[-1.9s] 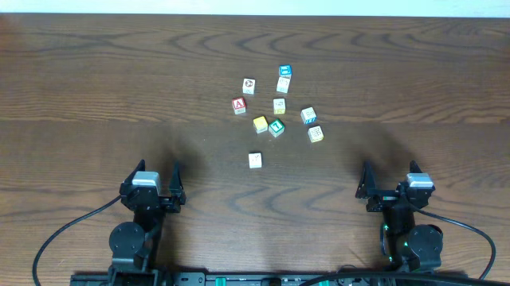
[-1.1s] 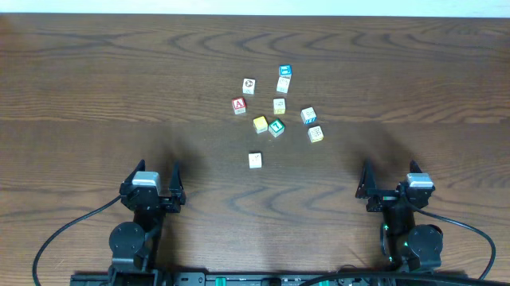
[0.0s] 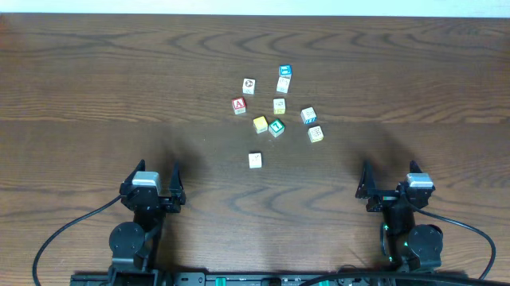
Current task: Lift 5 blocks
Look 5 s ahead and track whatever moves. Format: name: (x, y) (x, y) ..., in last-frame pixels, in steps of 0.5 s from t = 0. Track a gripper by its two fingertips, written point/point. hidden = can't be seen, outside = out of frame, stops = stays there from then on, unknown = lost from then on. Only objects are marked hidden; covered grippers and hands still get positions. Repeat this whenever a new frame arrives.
robot's right gripper: (366, 161)/(409, 162) (366, 161)/(409, 162) (358, 164)/(400, 160) (352, 167)/(394, 160) (347, 142)/(388, 133) (313, 125)/(350, 114) (311, 129)/(348, 117) (303, 139)/(334, 127) (304, 141)/(331, 131) (300, 135)/(326, 126) (298, 134)/(319, 127)

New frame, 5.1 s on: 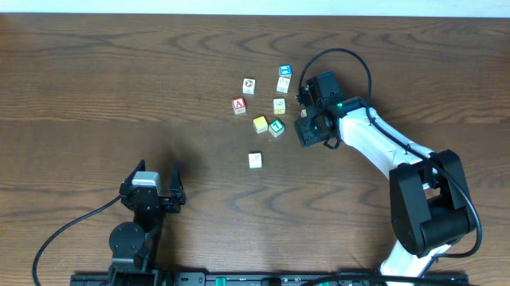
robot's right gripper: (300, 134)/(320, 127) (303, 141)/(321, 135) (306, 139)/(325, 133) (308, 139)/(324, 133) (304, 139)/(321, 133) (306, 137)/(318, 132) (309, 134)/(316, 131) (317, 135)/(325, 133) (337, 151)/(347, 150) (316, 181)/(324, 180) (306, 180)/(314, 179)

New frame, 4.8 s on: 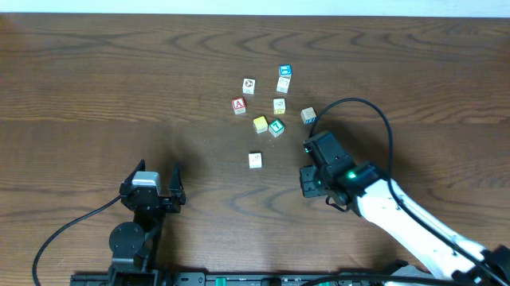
robot's right gripper: (307, 178)/(315, 177) (307, 181)/(315, 181) (308, 181)/(316, 181) (305, 181)/(319, 181) (305, 181)/(317, 182) (300, 180)/(322, 180) (287, 140)/(319, 135) (300, 121)/(328, 115) (299, 119)/(316, 114) (303, 117)/(314, 114) (306, 110)/(313, 108)

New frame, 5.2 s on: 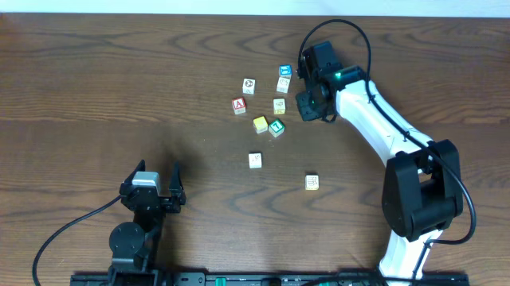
white block with yellow side: (312, 182) (312, 182) (312, 182) (312, 182) (312, 182) (309, 182) (298, 183) stops
white block with blue side: hidden hidden (376, 138) (358, 154) (340, 171) (323, 184) (313, 184) (314, 180) hidden hidden hidden
robot's right gripper: (308, 109)/(316, 107) (328, 105)/(337, 103) (380, 160)/(392, 158) (347, 178)/(356, 179) (328, 184)/(336, 185) (319, 187)/(327, 187) (312, 185)/(320, 184) (311, 178)/(319, 178) (308, 175)/(315, 175) (310, 177)/(318, 178) (311, 180)/(319, 181)

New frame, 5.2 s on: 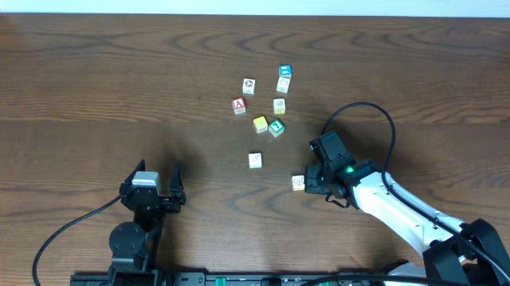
robot's right gripper: (311, 182)/(319, 182) (310, 187)/(318, 188) (309, 187)/(317, 188) (309, 187)/(317, 188) (309, 188)/(317, 188) (308, 194)/(320, 195) (303, 193)/(320, 194) (300, 192)/(322, 194) (302, 191)/(324, 193) (306, 189)/(326, 190) (312, 192)/(325, 192)

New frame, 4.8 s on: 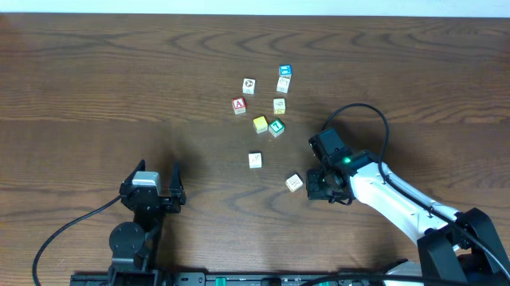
robot's right gripper: (310, 190)/(325, 191) (310, 193)/(321, 193) (308, 190)/(318, 192) (299, 192)/(311, 193) (296, 182)/(309, 184) (299, 184)/(310, 184) (301, 165)/(314, 164) (320, 191)/(320, 191) (309, 206)/(309, 206) (304, 208)/(305, 208) (298, 200)/(300, 200)

